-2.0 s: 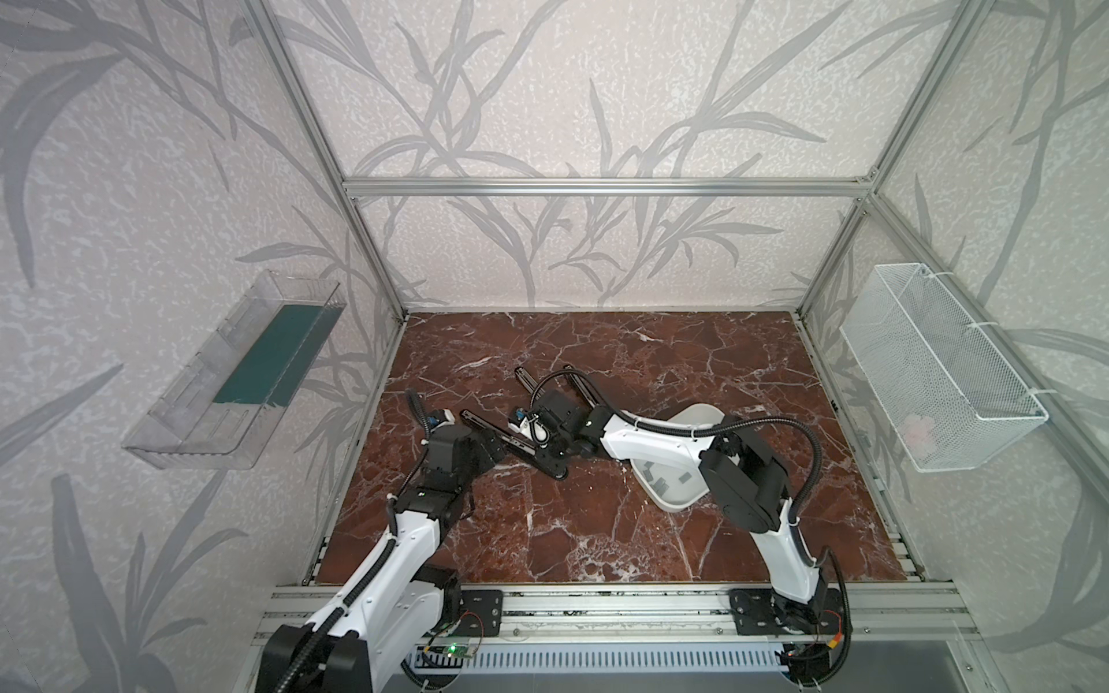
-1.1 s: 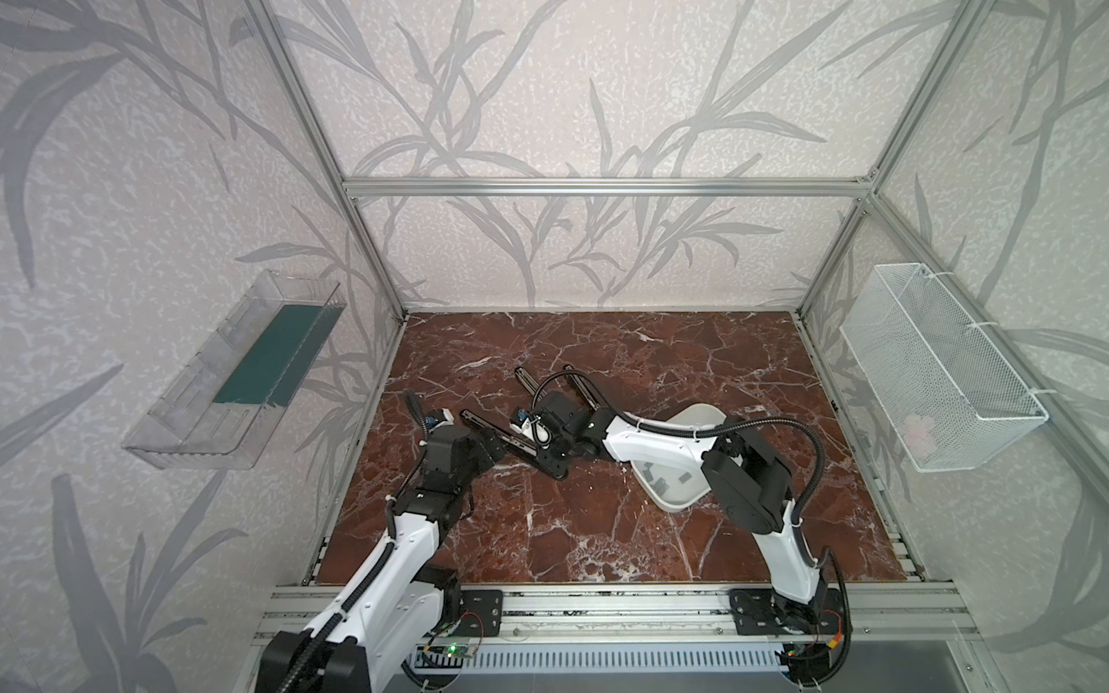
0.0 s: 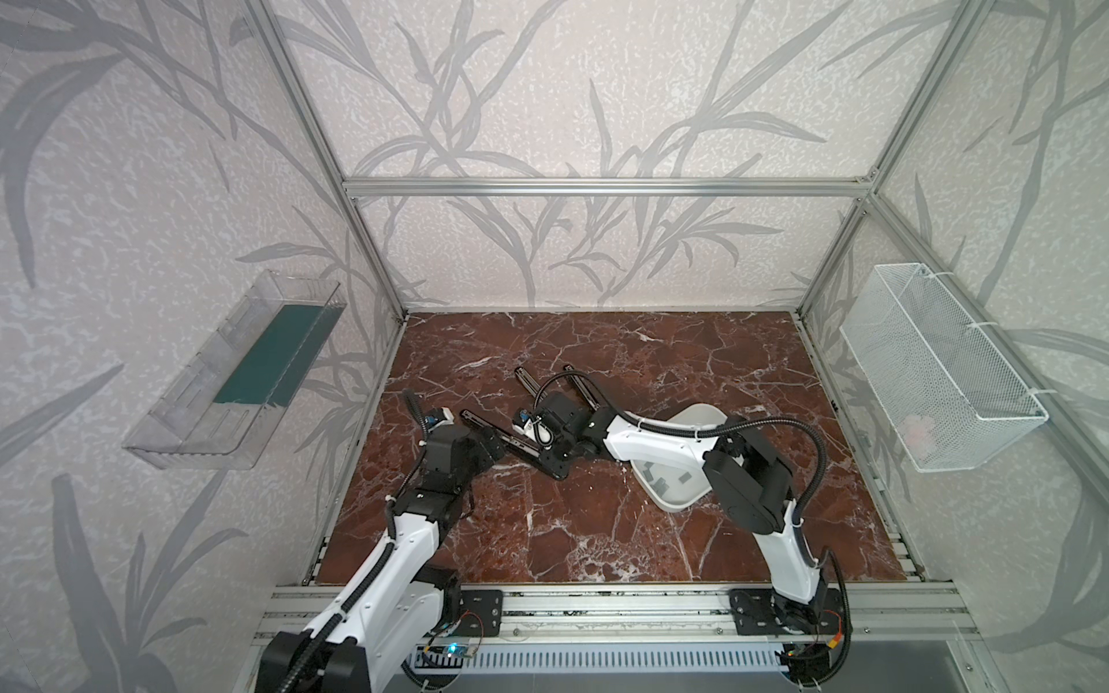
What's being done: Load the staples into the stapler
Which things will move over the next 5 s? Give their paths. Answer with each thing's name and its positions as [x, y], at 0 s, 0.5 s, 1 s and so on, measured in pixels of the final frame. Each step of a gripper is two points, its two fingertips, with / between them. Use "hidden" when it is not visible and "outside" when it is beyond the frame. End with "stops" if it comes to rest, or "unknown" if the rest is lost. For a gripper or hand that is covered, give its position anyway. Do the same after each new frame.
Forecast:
robot's left gripper: [461, 451]/[495, 431] [461, 450]/[494, 430] [460, 449]/[494, 428] [460, 449]/[494, 429] [462, 449]/[495, 429] [478, 440]/[509, 426] [478, 441]/[509, 427] [478, 441]/[509, 427] [483, 436]/[513, 424] [513, 420]/[543, 417] [533, 357]/[564, 363]
robot's right gripper: [540, 458]/[543, 453] [541, 461]/[545, 454] [541, 460]/[543, 456] [547, 449]/[548, 448] [570, 450]/[570, 449] [580, 450]/[584, 445] [598, 467]/[609, 459] [601, 465]/[609, 460] [602, 467]/[606, 465] [638, 413]/[641, 412] [694, 442]/[698, 442]

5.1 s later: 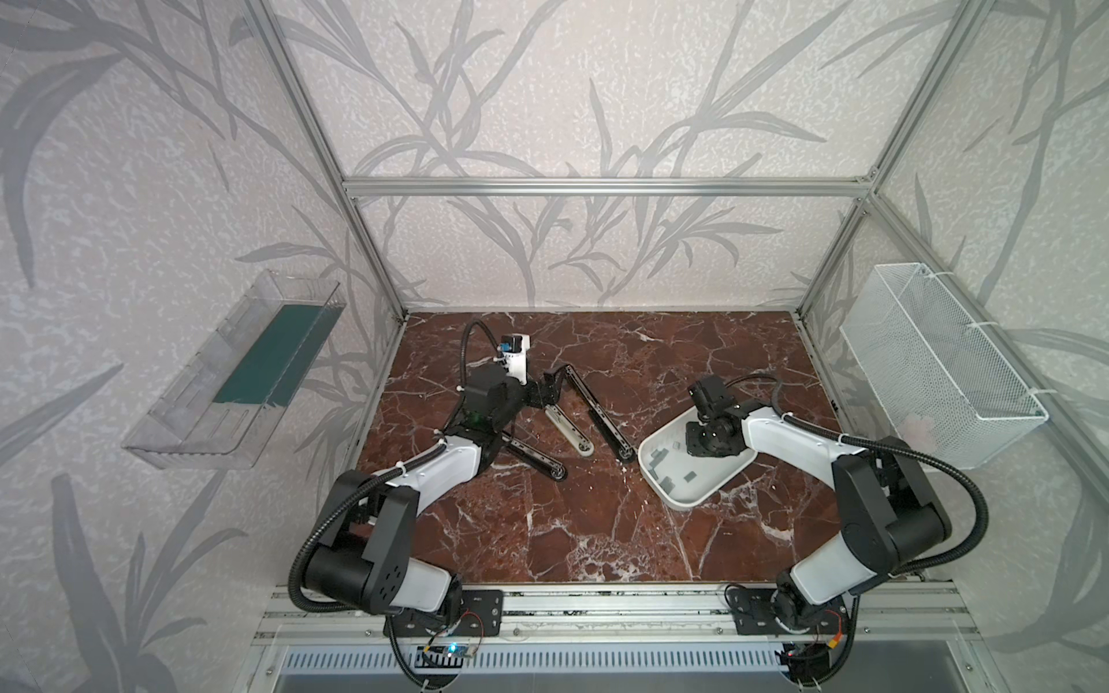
robot's left gripper: [531, 361]/[563, 367] [528, 361]/[560, 370] [525, 373]/[556, 381] [525, 371]/[556, 379] [526, 371]/[556, 380] [526, 371]/[556, 380] [526, 372]/[557, 381] [526, 371]/[556, 380] [522, 372]/[553, 380] [471, 409]/[504, 397] [466, 447]/[486, 424]
robot's right gripper: [695, 446]/[701, 446] [691, 439]/[704, 441] [710, 441]/[723, 443] [700, 444]/[714, 450] [703, 443]/[711, 446] [702, 448]/[709, 449] [703, 447]/[710, 449] [703, 444]/[707, 445] [687, 422]/[691, 422] [579, 412]/[581, 409] [543, 447]/[545, 444]

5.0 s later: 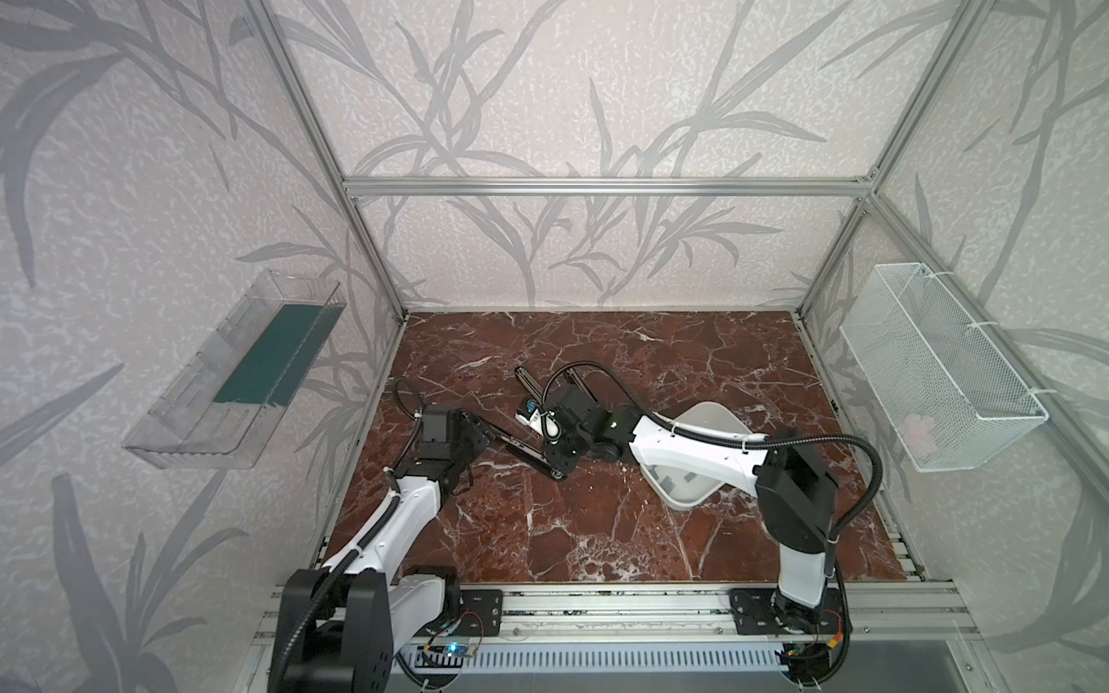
robot's right gripper: [543, 447]/[545, 444] [539, 447]/[541, 444] [543, 455]/[545, 452] [542, 459]/[544, 456] [544, 461]/[546, 458] [544, 462]/[546, 459] [545, 462]/[548, 457] [545, 462]/[550, 455] [542, 456]/[548, 448] [541, 459]/[550, 447] [554, 483]/[564, 468]

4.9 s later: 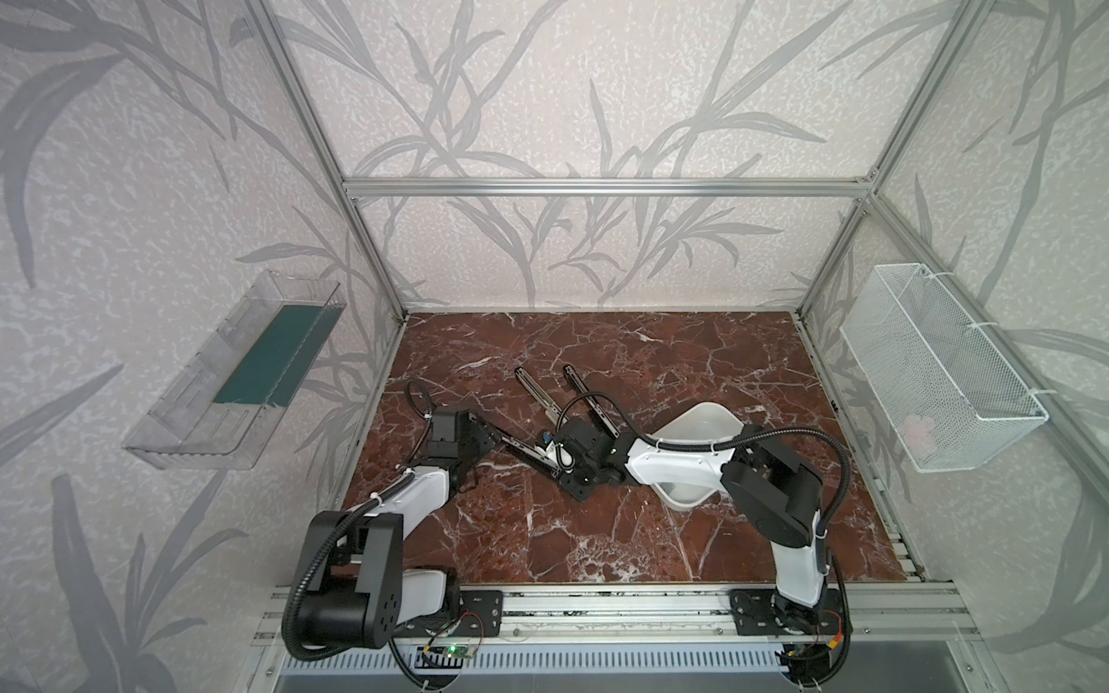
robot's left gripper: [471, 447]/[492, 426] [462, 437]/[486, 415] [451, 436]/[470, 412] [467, 425]/[479, 406] [472, 435]/[484, 415] [475, 435]/[486, 415] [486, 438]/[498, 417] [494, 437]/[504, 414] [488, 430]/[496, 409] [489, 430]/[496, 411] [488, 417]/[494, 407]

